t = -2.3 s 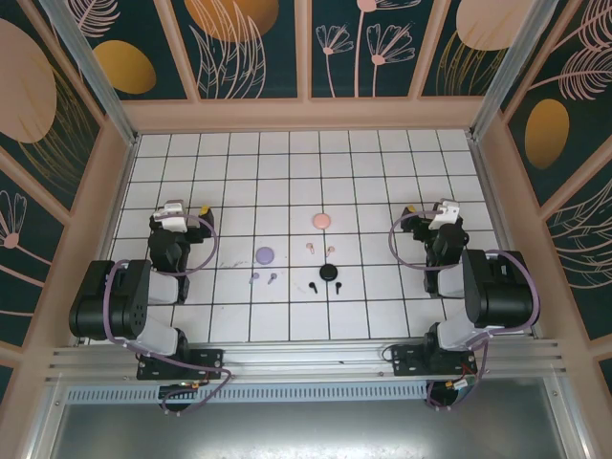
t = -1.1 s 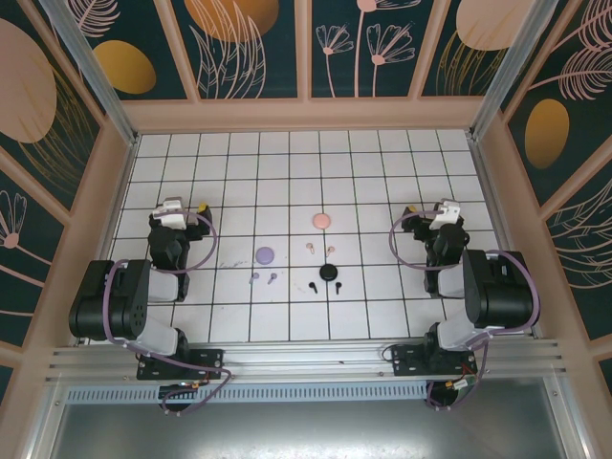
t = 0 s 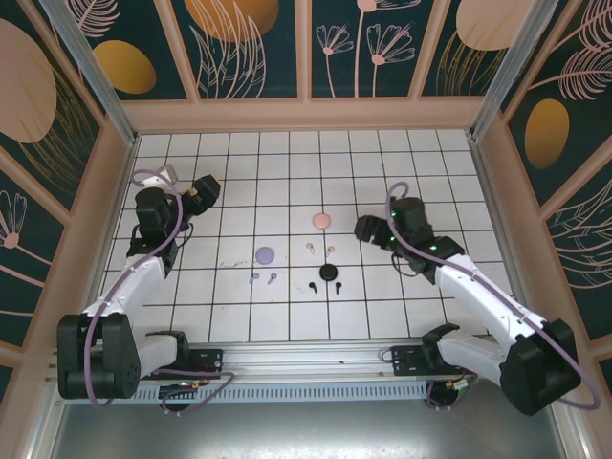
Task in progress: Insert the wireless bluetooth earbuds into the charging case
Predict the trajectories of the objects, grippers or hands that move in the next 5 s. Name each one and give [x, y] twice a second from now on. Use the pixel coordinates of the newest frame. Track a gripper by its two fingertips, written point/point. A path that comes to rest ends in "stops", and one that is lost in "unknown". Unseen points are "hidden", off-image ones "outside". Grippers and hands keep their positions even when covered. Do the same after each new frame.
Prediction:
black round charging case: [328, 273] [328, 273] [328, 273] [328, 273] [328, 273] [328, 273] hidden [321, 196] [318, 196] [312, 195] [312, 195]
robot's left gripper: [193, 190]/[214, 178] [214, 210]/[235, 196] [214, 213]/[237, 198] [213, 213]/[238, 199] [213, 213]/[239, 199] [214, 213]/[240, 199] [223, 213]/[244, 200] [255, 212]/[272, 206] [292, 208]/[304, 207] [303, 204]/[313, 203] [306, 199]/[313, 198]
robot's right gripper: [362, 225]/[388, 232] [330, 253]/[359, 256] [322, 265]/[348, 266] [318, 269]/[342, 269] [319, 270]/[340, 271] [323, 270]/[338, 270] [318, 252]/[333, 254] [323, 192]/[334, 202] [313, 189]/[321, 200] [308, 188]/[316, 199] [308, 188]/[316, 199]

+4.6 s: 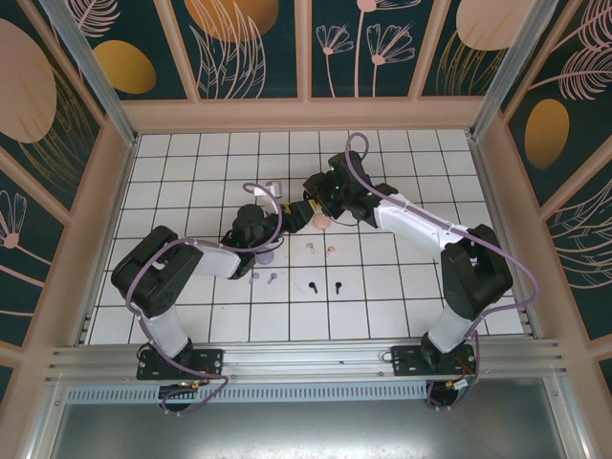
black round charging case: [312, 195] [312, 195] [313, 196] [316, 199] [322, 201] [323, 204] stops
robot's left gripper: [304, 203]/[314, 202] [306, 198]/[313, 197] [310, 197]/[312, 196] [311, 201]/[314, 202] [320, 204]/[321, 205] [320, 208]/[322, 209] stops
robot's right gripper: [308, 188]/[316, 199] [308, 188]/[316, 199] [305, 181]/[319, 202] [346, 178]/[362, 195] [333, 208]/[348, 207] [329, 209]/[342, 208] [340, 203]/[353, 205] [338, 206]/[346, 206] [336, 206]/[342, 206] [336, 205]/[340, 206] [336, 205]/[336, 205]

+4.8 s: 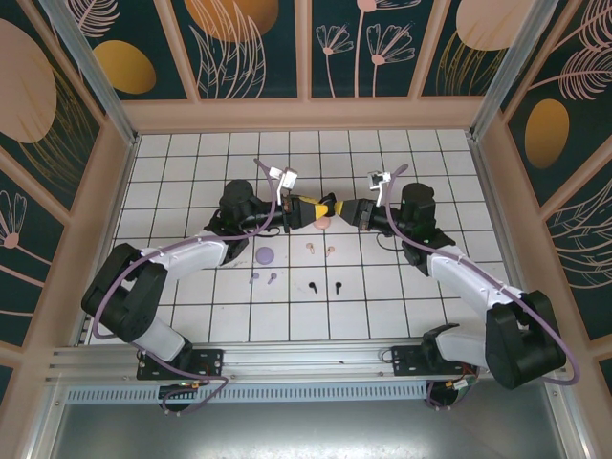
black round charging case: [327, 205] [328, 202] [330, 198] [330, 198] [325, 202] [322, 201] [320, 200] [316, 201] [298, 190] [272, 178] [251, 173]
robot's left gripper: [325, 207]/[325, 209] [325, 206]/[326, 208] [316, 196]/[330, 205] [309, 172]/[319, 184] [313, 197]/[319, 205] [316, 201]/[320, 207] [317, 204]/[319, 206] [317, 206]/[318, 208] [298, 187]/[301, 190] [264, 187]/[268, 190] [253, 177]/[258, 180]
robot's right gripper: [335, 205]/[338, 205] [336, 205]/[336, 205] [342, 198]/[342, 198] [340, 196]/[340, 196] [336, 204]/[336, 204] [330, 200]/[330, 200] [327, 200]/[328, 200] [326, 198]/[334, 194] [333, 208]/[349, 204] [317, 266]/[334, 263] [314, 282]/[329, 280]

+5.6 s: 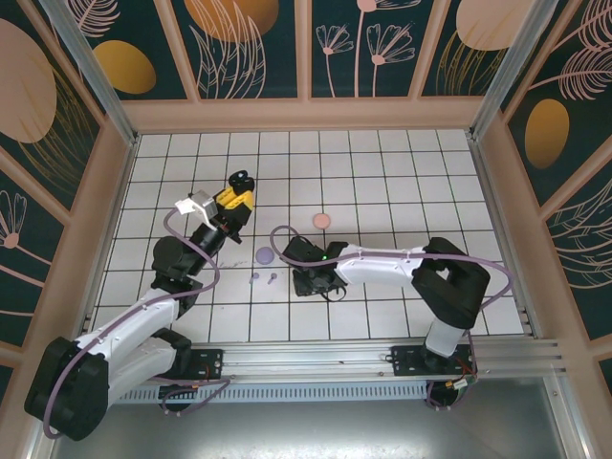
black round charging case: [241, 183] [244, 184] [247, 186] [251, 187] [251, 186] [252, 186] [255, 185] [264, 184] [286, 186] [302, 188] [303, 188]
robot's left gripper: [243, 188]/[248, 192] [248, 192]/[253, 195] [251, 193]/[256, 197] [252, 193]/[256, 196] [253, 192]/[257, 195] [254, 192]/[259, 195] [254, 192]/[259, 195] [260, 189]/[264, 192] [286, 193]/[289, 198] [303, 193]/[306, 199] [302, 193]/[305, 200]
robot's right gripper: [303, 286]/[315, 284] [306, 288]/[317, 286] [305, 287]/[317, 284] [305, 287]/[317, 285] [306, 285]/[316, 285] [307, 284]/[313, 284] [311, 277]/[314, 277] [321, 224]/[325, 224] [315, 178]/[319, 178] [309, 174]/[313, 172] [307, 182]/[310, 180]

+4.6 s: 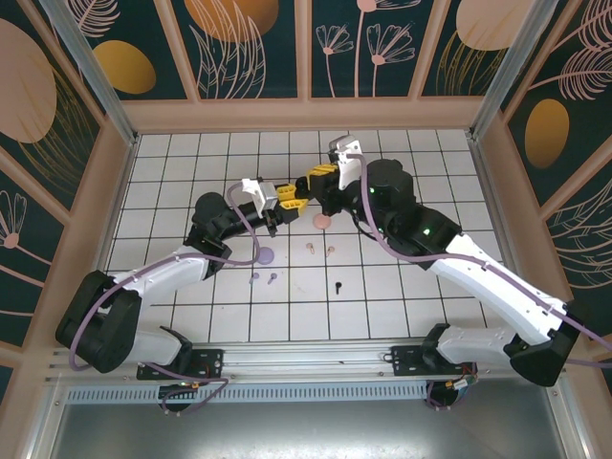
robot's right gripper: [311, 173]/[314, 171] [307, 182]/[311, 180] [305, 181]/[308, 179] [308, 182]/[310, 180] [308, 181]/[310, 180] [309, 180]/[312, 178] [308, 182]/[310, 181] [305, 190]/[307, 189] [296, 193]/[314, 182] [321, 158]/[348, 153] [341, 222]/[366, 228]

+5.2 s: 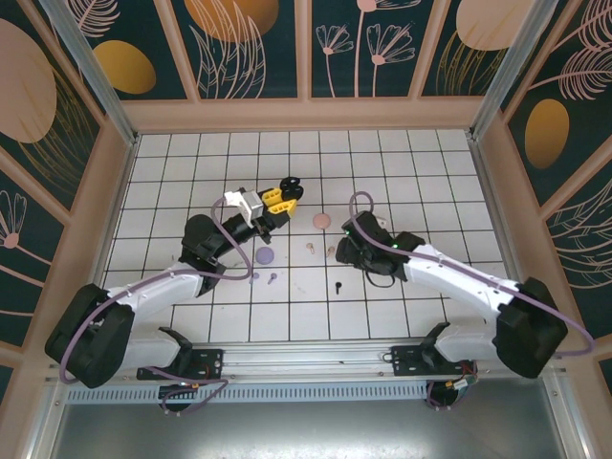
robot's right gripper: [345, 252]/[365, 257] [336, 280]/[350, 282] [333, 281]/[345, 283] [335, 282]/[343, 283] [337, 282]/[341, 283] [328, 231]/[333, 232] [328, 159]/[333, 159] [303, 166]/[308, 164] [302, 166]/[307, 165] [300, 173]/[304, 172] [298, 175]/[303, 174]

